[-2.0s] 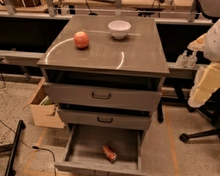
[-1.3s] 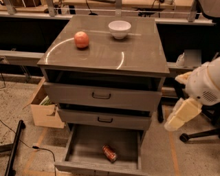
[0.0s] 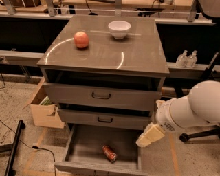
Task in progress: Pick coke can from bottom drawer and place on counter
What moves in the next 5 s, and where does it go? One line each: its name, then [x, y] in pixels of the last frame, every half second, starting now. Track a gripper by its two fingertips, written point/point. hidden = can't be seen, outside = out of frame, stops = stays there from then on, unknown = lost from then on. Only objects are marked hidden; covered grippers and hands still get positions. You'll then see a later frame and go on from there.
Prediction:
robot gripper: [139, 144]/[157, 102] [134, 149]/[156, 112] [130, 154]/[154, 121] [126, 157]/[150, 128] [120, 158]/[144, 132] [115, 161]/[137, 138] [113, 163]/[133, 141] [111, 163]/[130, 142] [107, 162]/[125, 142] [105, 159]/[122, 141] [102, 158]/[120, 141]

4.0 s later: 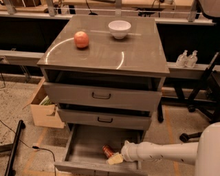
red coke can: [110, 153] [110, 153] [110, 153] [110, 153] [110, 153] [110, 153] [109, 153] [109, 153] [110, 152] [111, 149] [114, 145]
robot gripper: [107, 162]/[125, 142] [105, 159]/[122, 141] [102, 158]/[120, 141] [100, 158]/[118, 141] [99, 159]/[117, 143] [100, 159]/[115, 144] [101, 157]/[113, 146] [103, 156]/[111, 147] [104, 154]/[113, 146] [105, 152]/[114, 143] [109, 149]/[117, 139]

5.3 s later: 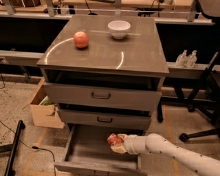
red coke can: [116, 142] [117, 141] [117, 139] [121, 132] [123, 126] [124, 121] [125, 115] [127, 100] [129, 85] [132, 69] [132, 56]
robot gripper: [111, 147]/[118, 135] [112, 147]/[117, 134] [112, 146]/[118, 132] [116, 140]/[121, 124] [117, 134]/[122, 117] [118, 129]/[123, 111] [119, 124]/[123, 105] [122, 110]/[125, 90] [124, 96]/[127, 75] [128, 80]/[130, 59] [129, 67]/[130, 46]

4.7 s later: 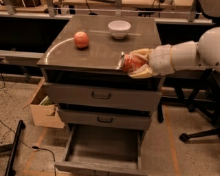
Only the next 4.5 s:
red coke can: [133, 63] [132, 52] [131, 46] [130, 44] [128, 47] [127, 50] [125, 47] [125, 44] [125, 46] [125, 47]
robot gripper: [129, 75]/[130, 53] [130, 63]/[130, 42] [129, 56]/[129, 36] [127, 53]/[128, 35] [125, 54]/[125, 38] [123, 56]/[123, 41] [125, 60]/[125, 36] [127, 64]/[128, 29] [134, 58]/[139, 18] [140, 53]/[148, 8]

